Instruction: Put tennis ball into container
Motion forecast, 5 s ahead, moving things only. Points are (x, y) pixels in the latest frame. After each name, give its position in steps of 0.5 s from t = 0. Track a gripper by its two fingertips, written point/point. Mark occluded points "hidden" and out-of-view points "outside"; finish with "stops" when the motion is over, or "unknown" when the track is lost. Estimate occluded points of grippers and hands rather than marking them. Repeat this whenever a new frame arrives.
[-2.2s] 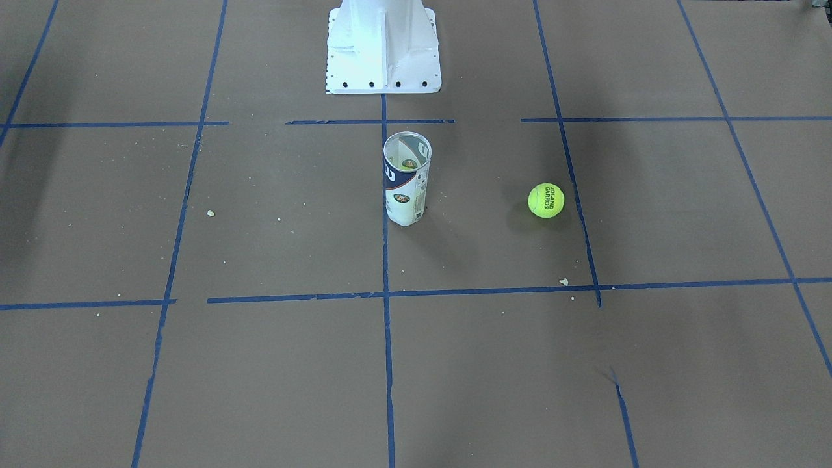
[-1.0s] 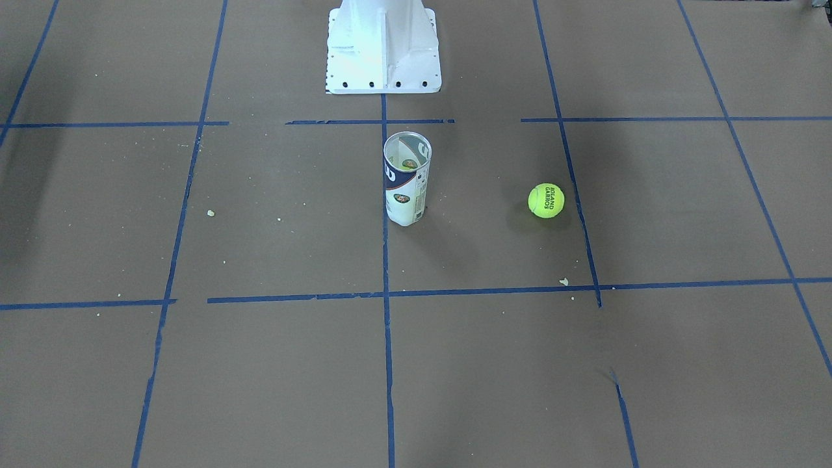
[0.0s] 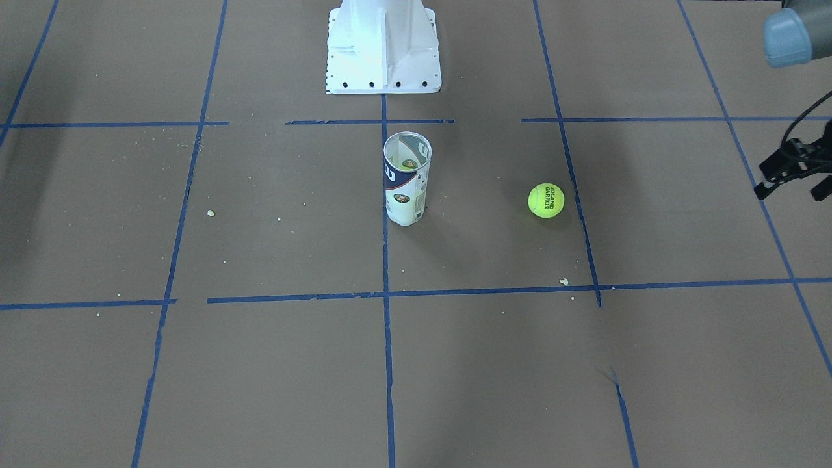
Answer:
yellow tennis ball: (546, 200) (546, 200) (546, 200) (546, 200) (546, 200) (546, 200) (548, 196) (553, 187) (557, 178) (551, 156) (535, 121)
robot's left gripper: (814, 198)/(761, 196) (660, 204)/(613, 208) (592, 201)/(548, 207) (569, 198)/(527, 205) (573, 198)/(532, 206) (568, 203)/(528, 210) (565, 201)/(526, 208) (560, 202)/(526, 207) (556, 193)/(527, 196) (590, 159)/(556, 163) (556, 125)/(519, 130)

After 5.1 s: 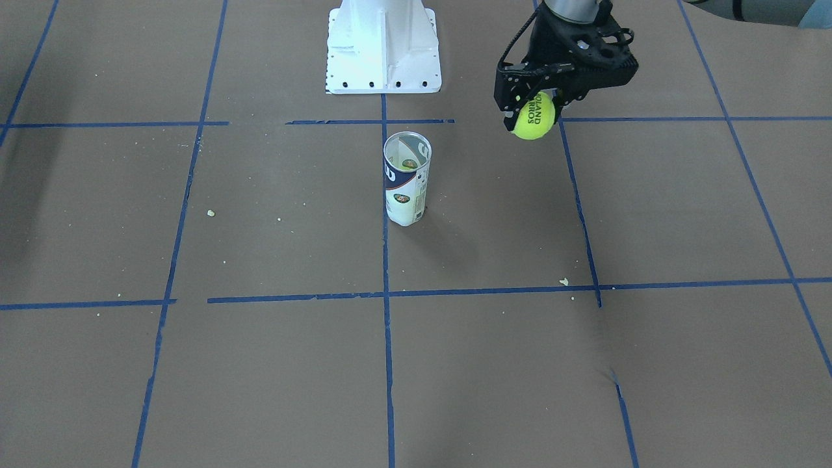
yellow tennis ball: (533, 117) (483, 121) (459, 128) (437, 135) (416, 142) (411, 149) (408, 155) stops
robot's left gripper: (547, 124)/(510, 129) (464, 135)/(427, 143) (426, 139)/(389, 149) (430, 142)/(394, 152) (432, 142)/(394, 153) (439, 136)/(387, 150) (465, 135)/(413, 143) (598, 174)/(540, 173) (807, 208)/(749, 196) outside outside

